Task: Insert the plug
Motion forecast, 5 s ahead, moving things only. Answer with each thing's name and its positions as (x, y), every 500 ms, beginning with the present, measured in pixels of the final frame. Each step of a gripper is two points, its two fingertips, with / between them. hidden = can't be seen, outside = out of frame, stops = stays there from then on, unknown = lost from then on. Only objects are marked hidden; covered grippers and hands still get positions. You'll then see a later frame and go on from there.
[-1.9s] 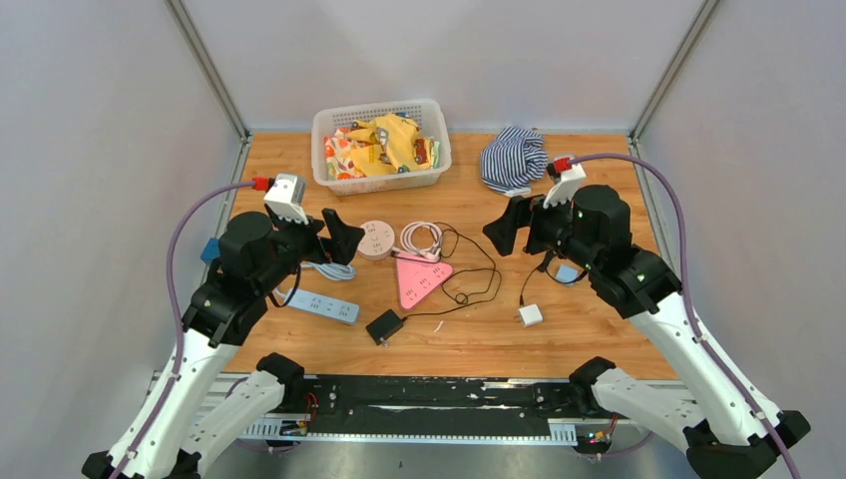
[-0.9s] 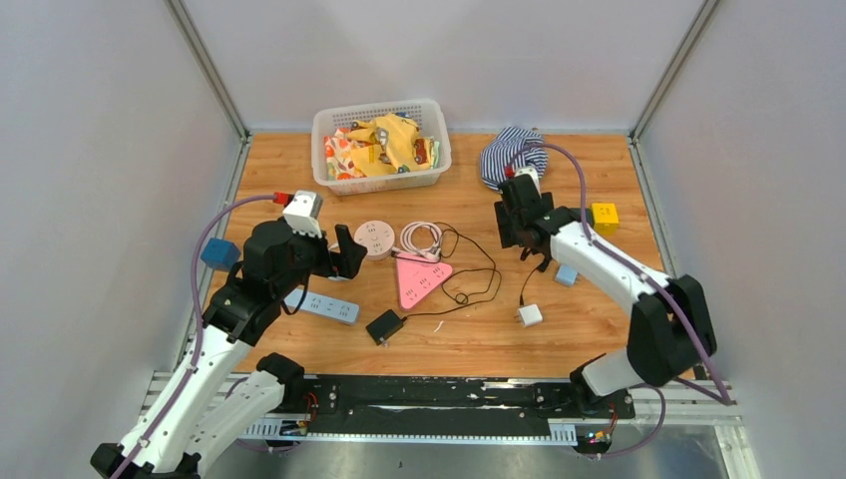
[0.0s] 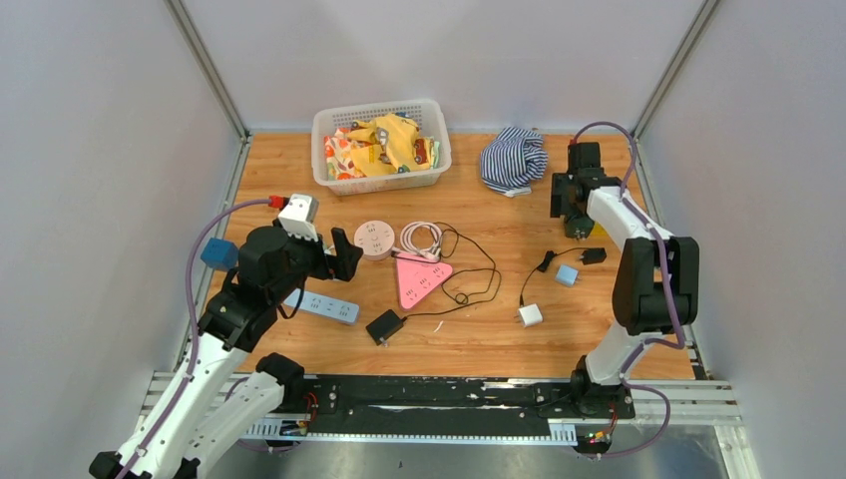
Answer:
dark green cube plug adapter: (578, 224) (578, 224) (577, 224) (570, 222) (520, 212) (476, 215) (432, 218) (395, 221) (383, 219) (377, 218) (375, 218)
robot's left gripper: (323, 240)/(361, 247) (322, 240)/(360, 247) (323, 240)/(361, 248) (323, 240)/(362, 248) (334, 243)/(370, 251) (354, 236)/(384, 244) (369, 229)/(390, 240) (367, 223)/(386, 235) stops
robot's right gripper: (561, 214)/(589, 215) (566, 216)/(597, 218) (565, 223)/(593, 223) (563, 222)/(586, 222) (522, 212)/(543, 213) (459, 218)/(473, 215) (432, 222)/(438, 214) (400, 227)/(401, 219) (390, 226)/(388, 218) (384, 226)/(381, 218) (381, 225)/(376, 218)

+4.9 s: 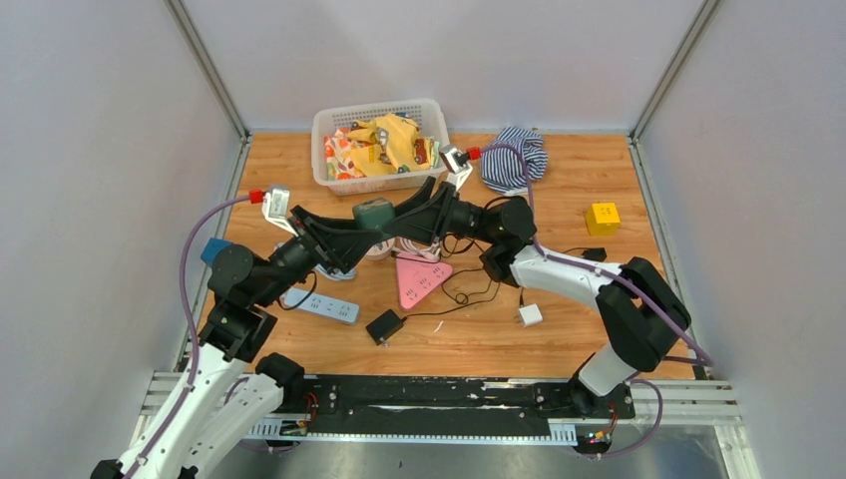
dark green cube plug adapter: (374, 217) (377, 222) (379, 229) (373, 234) (370, 238) (369, 241) (374, 245) (394, 251) (418, 261) (428, 264) (438, 267)
robot's left gripper: (370, 222)/(381, 231) (371, 224)/(384, 235) (371, 227)/(386, 241) (362, 229)/(381, 241) (357, 232)/(377, 245) (356, 233)/(375, 248) (353, 235)/(375, 250) (343, 234)/(377, 251) (347, 249)/(382, 252) (352, 253)/(381, 249) (355, 261)/(384, 259)
robot's right gripper: (381, 225)/(377, 218) (378, 230)/(375, 220) (383, 222)/(396, 210) (376, 209)/(399, 198) (362, 223)/(389, 215) (356, 238)/(376, 232) (358, 240)/(375, 235) (385, 245)/(403, 237) (411, 267)/(426, 251) (415, 273)/(429, 255) (427, 268)/(443, 251)

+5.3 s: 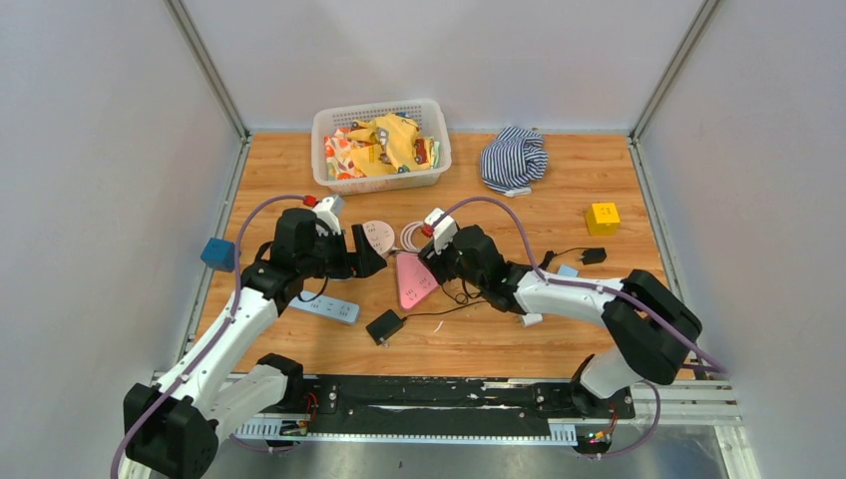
dark green cube plug adapter: (435, 259) (441, 252) (446, 246) (446, 252) (445, 260) (444, 268) stops
robot's left gripper: (358, 262)/(385, 261) (368, 267)/(391, 263) (374, 270)/(395, 265) (379, 274)/(399, 267) (384, 277)/(401, 270) (387, 278)/(402, 271) (392, 283)/(406, 276) (395, 268)/(408, 261) (393, 260)/(403, 256) (391, 253)/(394, 252) (379, 246)/(387, 243)
robot's right gripper: (425, 260)/(441, 243) (430, 246)/(446, 231) (438, 246)/(455, 231) (440, 260)/(456, 243) (439, 270)/(454, 254) stops

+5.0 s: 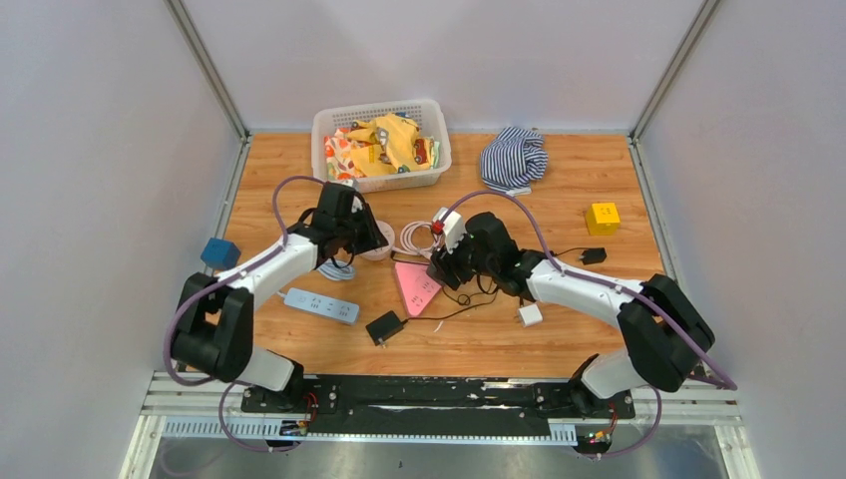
robot's left gripper: (378, 244)/(387, 241) (390, 276)/(401, 274) (390, 286)/(400, 284) (390, 285)/(399, 283) (391, 282)/(400, 281) (392, 281)/(400, 279) (396, 282)/(403, 280) (391, 279)/(404, 276) (367, 265)/(394, 262) (344, 263)/(379, 259) (291, 268)/(320, 247)
robot's right gripper: (436, 274)/(449, 257) (435, 281)/(447, 263) (428, 286)/(440, 268) (430, 289)/(443, 271) (429, 289)/(443, 273) (427, 290)/(443, 275) (432, 286)/(448, 269) (443, 279)/(457, 262) (441, 291)/(464, 263) (448, 264)/(482, 246) (454, 259)/(490, 245)

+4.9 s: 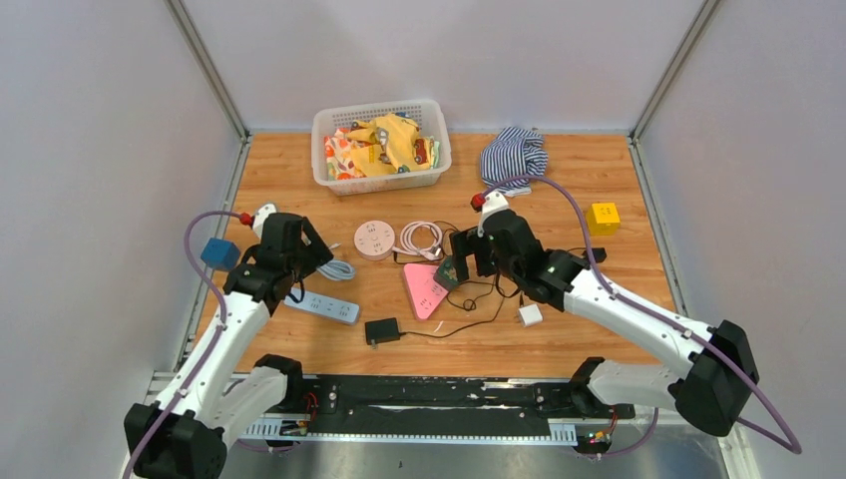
blue cube plug adapter: (219, 254) (219, 254) hidden (219, 254) (220, 254) (223, 253) (252, 237) (288, 224) (345, 233) (351, 254) (356, 267)
robot's left gripper: (295, 268)/(324, 249) (258, 243)/(282, 214) (214, 259)/(232, 227) (213, 270)/(230, 242) (213, 263)/(232, 236) (219, 261)/(232, 242) (222, 246)/(236, 226) (281, 223)/(299, 208) (337, 233)/(358, 226) (344, 255)/(367, 251) (346, 267)/(369, 263)
robot's right gripper: (454, 259)/(490, 245) (446, 267)/(479, 250) (445, 272)/(476, 253) (451, 271)/(482, 250) (452, 271)/(482, 251) (452, 274)/(482, 253) (447, 273)/(475, 252) (425, 278)/(447, 242) (415, 288)/(429, 246) (404, 305)/(408, 263) (402, 307)/(403, 268)

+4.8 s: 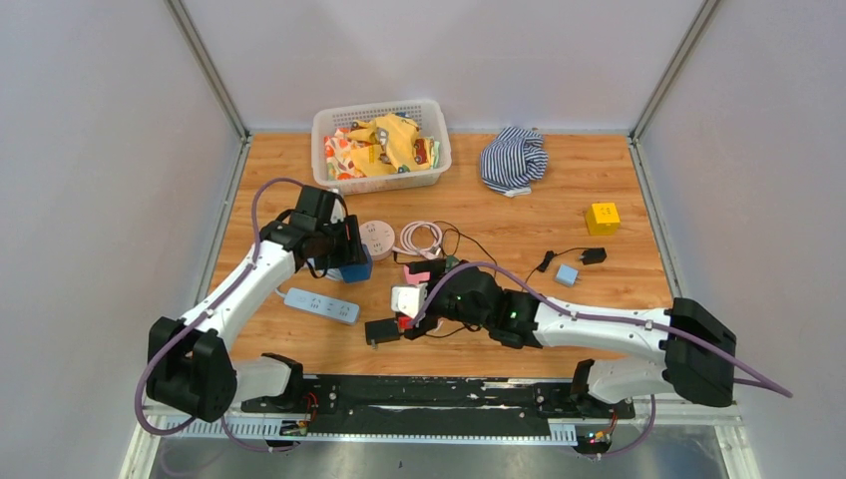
blue cube plug adapter: (354, 263) (359, 271) (361, 279) (361, 281) (361, 281) (361, 281) (360, 285) (362, 284) (363, 281) hidden hidden
black power adapter with cord: (382, 331) (382, 331) (382, 331) (382, 331) (382, 331) (382, 331) (375, 338) (369, 342) stops
robot's left gripper: (344, 263)/(366, 259) (347, 269)/(370, 264) (349, 278)/(371, 273) (350, 277)/(373, 272) (348, 279)/(376, 273) (345, 277)/(376, 269) (339, 237)/(368, 223) (335, 254)/(364, 241) (335, 259)/(363, 247) (349, 273)/(369, 264) (355, 274)/(377, 260)
robot's right gripper: (402, 306)/(405, 265) (399, 308)/(399, 270) (393, 311)/(392, 277) (382, 310)/(379, 278) (372, 298)/(372, 268) (373, 295)/(373, 266) (363, 306)/(360, 277) (358, 302)/(356, 276) (365, 296)/(365, 274) (365, 288)/(376, 260) (367, 279)/(391, 260)

